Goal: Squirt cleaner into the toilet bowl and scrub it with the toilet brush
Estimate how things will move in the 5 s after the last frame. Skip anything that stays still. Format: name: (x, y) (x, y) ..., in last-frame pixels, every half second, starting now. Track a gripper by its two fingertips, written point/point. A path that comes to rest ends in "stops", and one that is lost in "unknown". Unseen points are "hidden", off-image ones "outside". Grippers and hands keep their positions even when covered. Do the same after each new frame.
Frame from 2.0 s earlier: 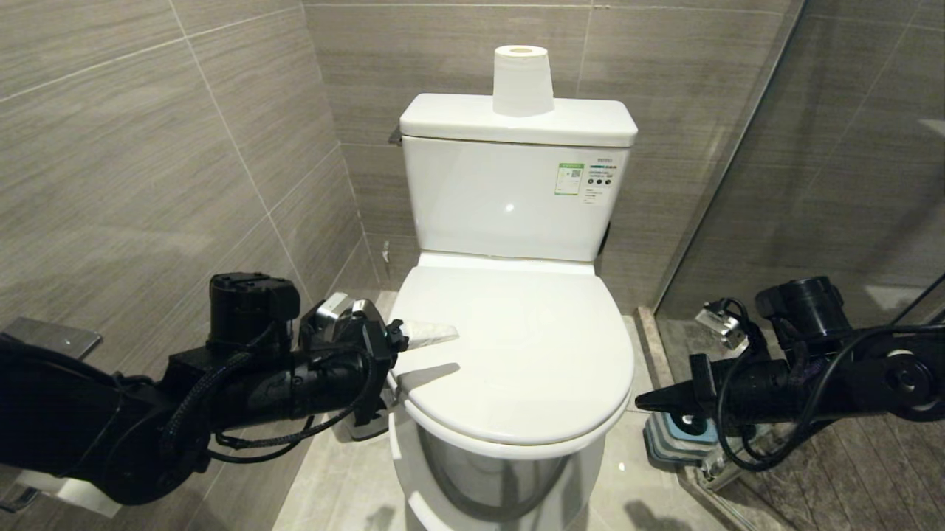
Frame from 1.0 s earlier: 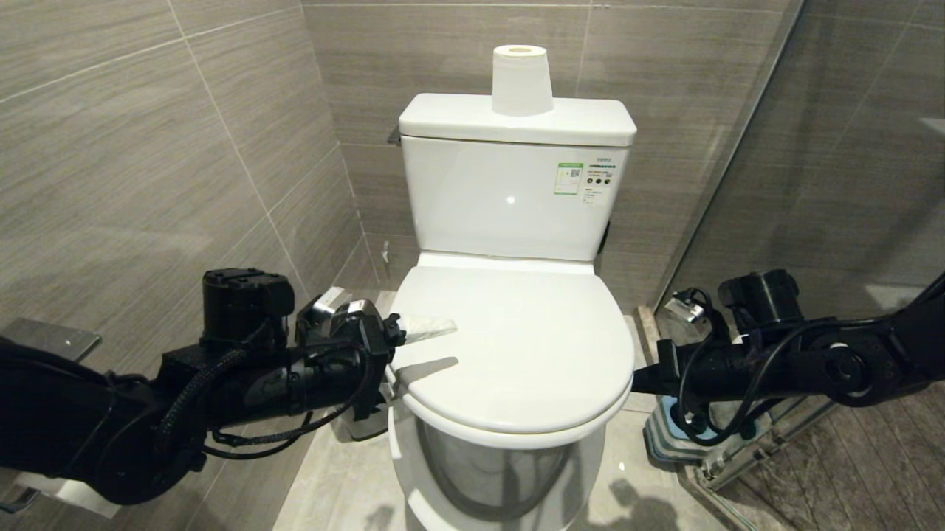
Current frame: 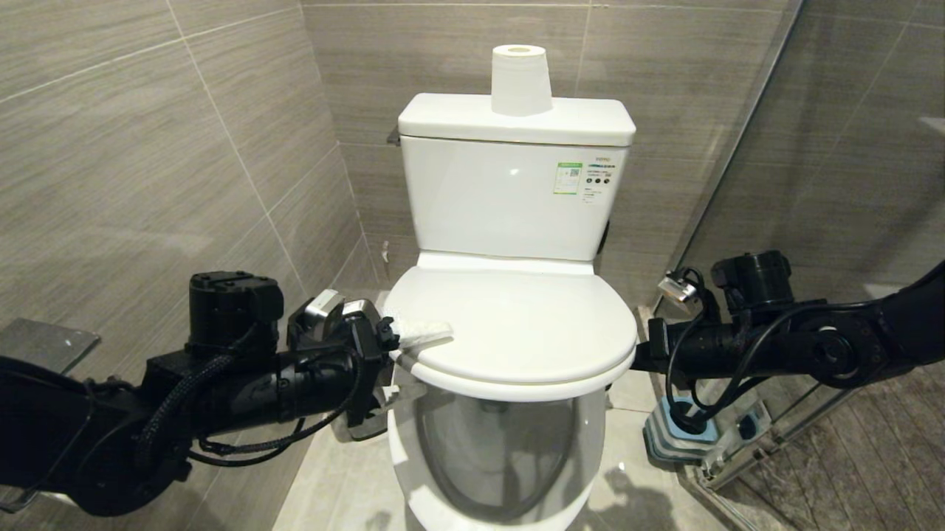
white toilet lid and seat: (511, 333) (511, 330) (511, 324) (511, 321) (511, 320) (511, 311) (512, 290) (512, 271) (512, 264) (512, 263) (512, 254)
robot's left gripper: (422, 385)/(449, 328) (401, 364)/(426, 304) (395, 335)/(408, 261) (337, 315)/(357, 269) (297, 264)/(298, 262) (195, 215)/(196, 215) (56, 182)/(57, 181) outside outside outside outside
robot's right gripper: (603, 356)/(603, 356) (603, 352)/(603, 352) (603, 350)/(603, 351) (605, 348)/(606, 348) (609, 344)/(609, 345) (610, 341)/(611, 342) (610, 329)/(610, 330) (616, 295)/(617, 295) (621, 287)/(621, 287) (619, 287)/(620, 288) (616, 281)/(617, 281)

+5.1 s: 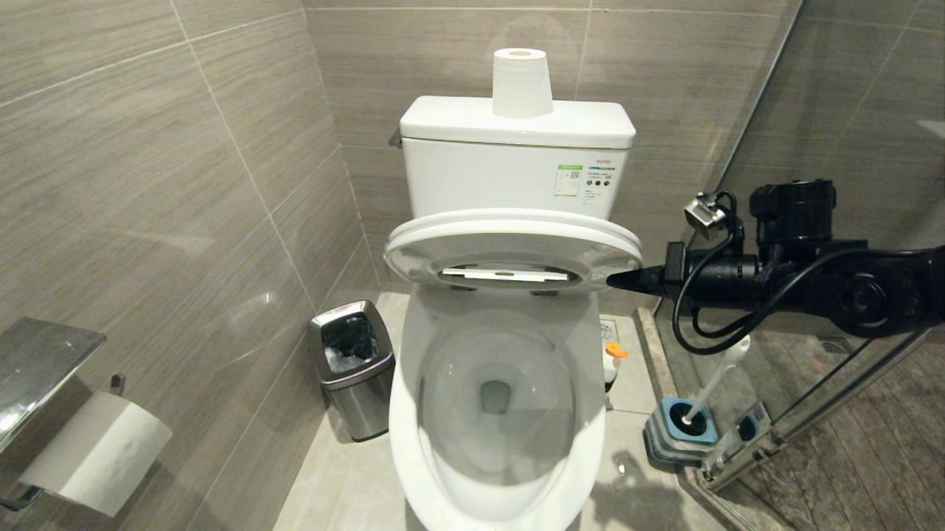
white toilet lid and seat: (512, 251) (514, 226) (515, 198) (515, 175) (515, 163) stops
robot's right gripper: (615, 275)/(616, 275) (614, 244)/(614, 245) (615, 211)/(615, 211) (617, 172)/(618, 173) (605, 178)/(605, 178) (609, 171)/(609, 172) (612, 172)/(612, 172) (617, 159)/(618, 159) (619, 159)/(620, 159) (628, 138)/(629, 138) (639, 95)/(639, 95)

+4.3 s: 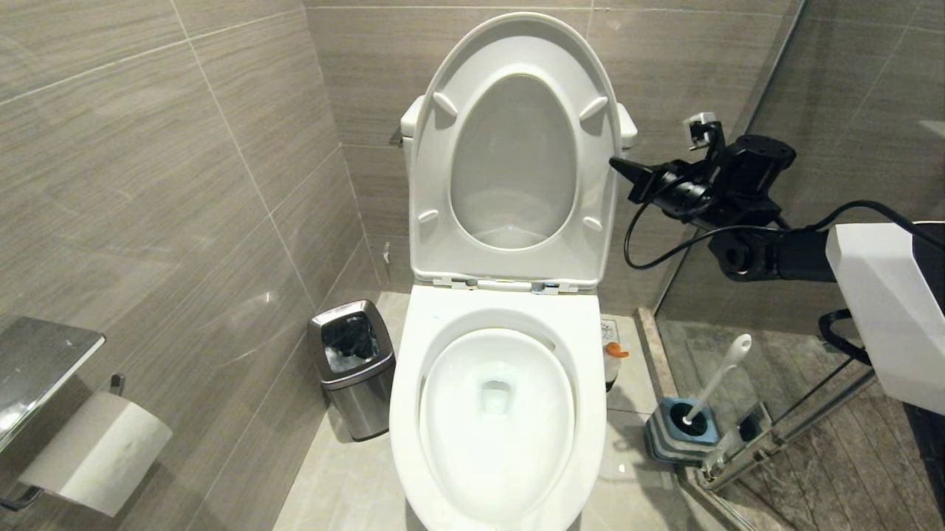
robot's right gripper: (621, 158)/(622, 158) (635, 109)/(635, 109) (643, 75)/(644, 75) (680, 22)/(680, 22) outside outside outside outside outside outside outside

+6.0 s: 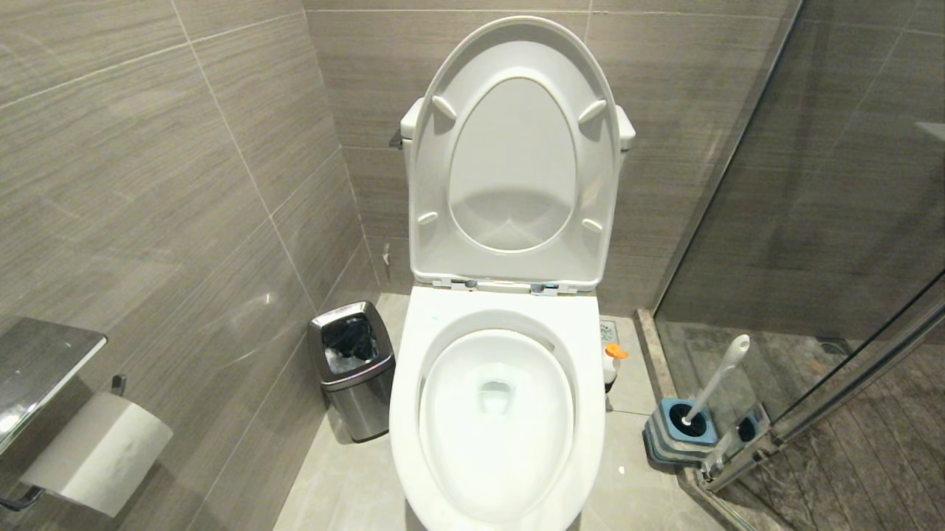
white toilet lid and seat: (514, 156) (514, 156) (514, 156) (514, 156) (514, 156) (514, 156) (514, 156) (514, 156) (514, 156) (514, 151) (517, 126)

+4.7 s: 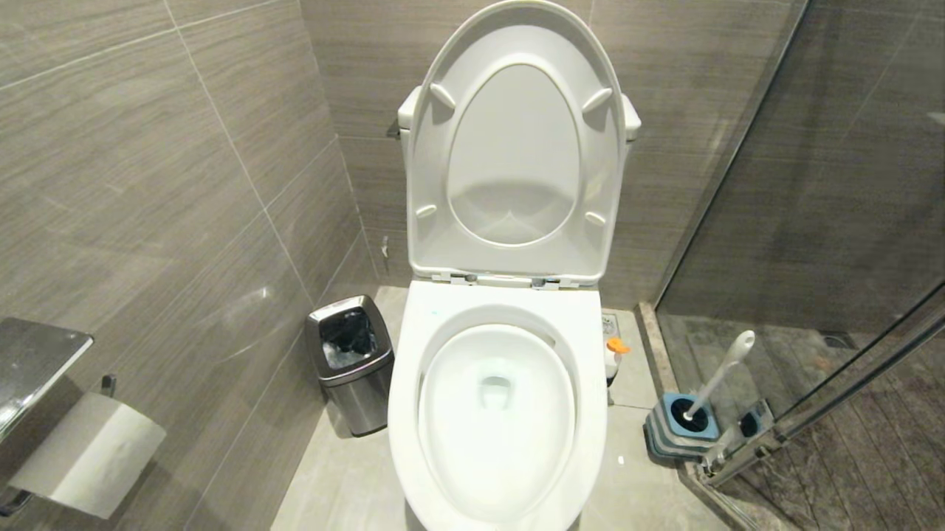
white toilet lid and seat: (514, 146) (519, 109) (525, 83) (535, 53) (544, 28) (551, 17) (557, 12) (563, 9) stops

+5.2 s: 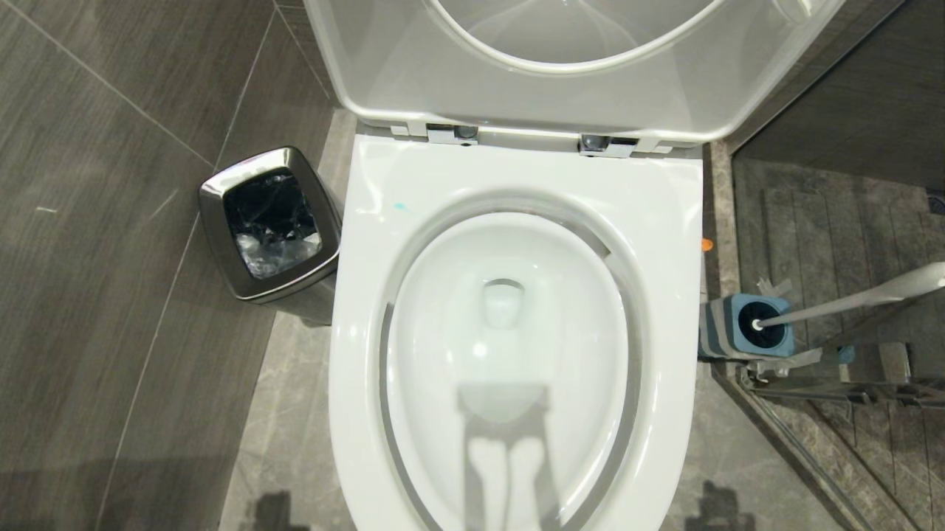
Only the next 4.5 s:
robot's right gripper: outside outside outside outside outside outside (874, 426)/(876, 426) (795, 466)/(797, 466) (771, 474)/(772, 473) (730, 412)/(731, 412)

